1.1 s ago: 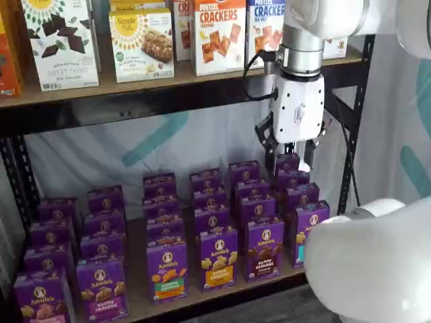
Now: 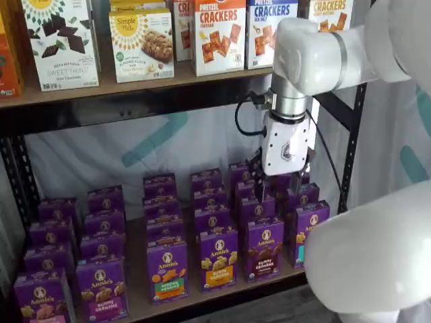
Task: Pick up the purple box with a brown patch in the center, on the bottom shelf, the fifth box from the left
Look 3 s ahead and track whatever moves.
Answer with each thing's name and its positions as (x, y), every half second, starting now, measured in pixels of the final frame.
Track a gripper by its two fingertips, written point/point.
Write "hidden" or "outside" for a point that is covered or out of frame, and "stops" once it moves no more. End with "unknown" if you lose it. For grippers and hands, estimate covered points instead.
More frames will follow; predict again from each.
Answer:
white robot gripper with black fingers: (261, 201)/(296, 194) (257, 220)/(288, 213) (251, 228)/(282, 221) (246, 238)/(278, 231) (245, 240)/(275, 234) stops

